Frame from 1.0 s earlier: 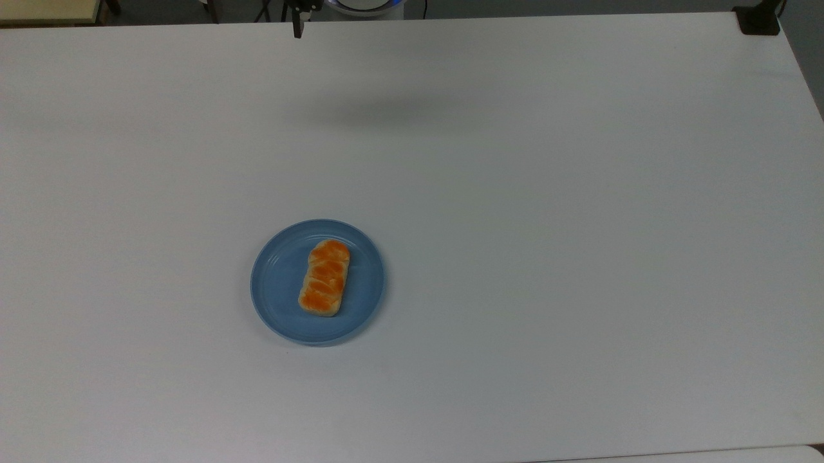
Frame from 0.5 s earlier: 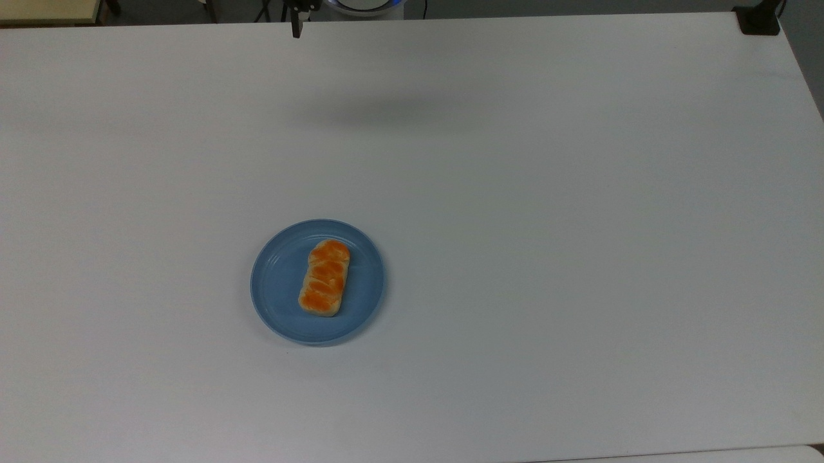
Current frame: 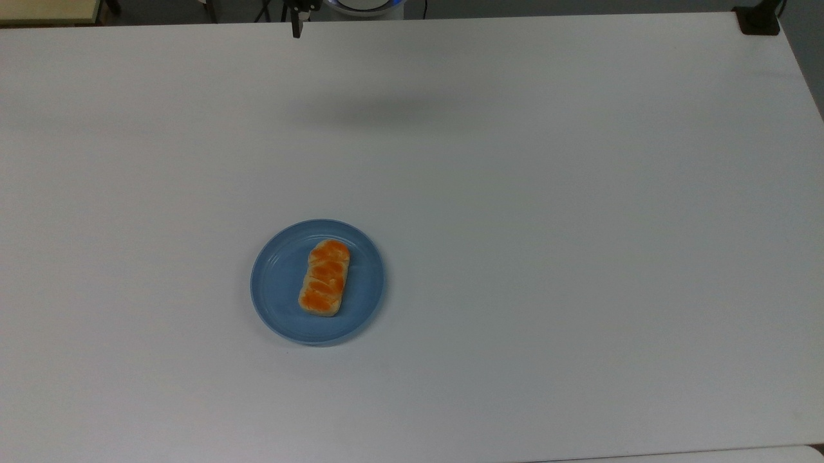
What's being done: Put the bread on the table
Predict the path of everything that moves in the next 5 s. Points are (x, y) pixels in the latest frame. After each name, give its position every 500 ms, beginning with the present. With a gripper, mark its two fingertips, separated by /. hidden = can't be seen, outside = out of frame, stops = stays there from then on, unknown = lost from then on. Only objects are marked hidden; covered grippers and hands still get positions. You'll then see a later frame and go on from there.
golden bread loaf: (324, 278) (324, 278) (324, 278) (324, 278) (324, 278) (324, 278) (324, 278) (324, 278) (323, 280) (268, 261) (179, 235)
gripper: (219, 24)/(293, 36) (219, 24)/(293, 37) (219, 24)/(293, 37) (228, 44)/(300, 55) (242, 137)/(310, 146) (266, 225)/(326, 236) (279, 246)/(336, 260) (301, 252)/(351, 264) (325, 262)/(336, 264) (290, 242)/(296, 244) (157, 210)/(164, 210)

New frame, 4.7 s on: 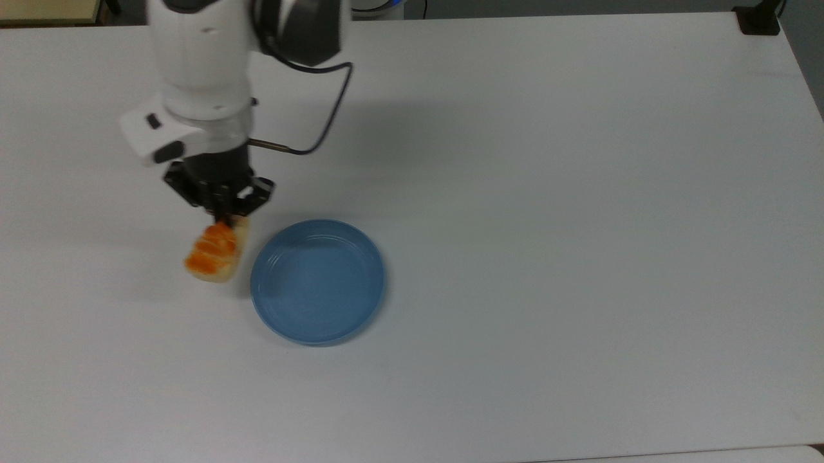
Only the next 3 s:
golden bread loaf: (219, 246) (141, 224) (127, 225) stops
gripper: (223, 225)/(230, 227) (127, 201)/(134, 201) (126, 205)/(133, 204) (105, 210)/(145, 207) (70, 167)/(135, 174) (133, 70)/(200, 87) (243, 40)/(316, 49)

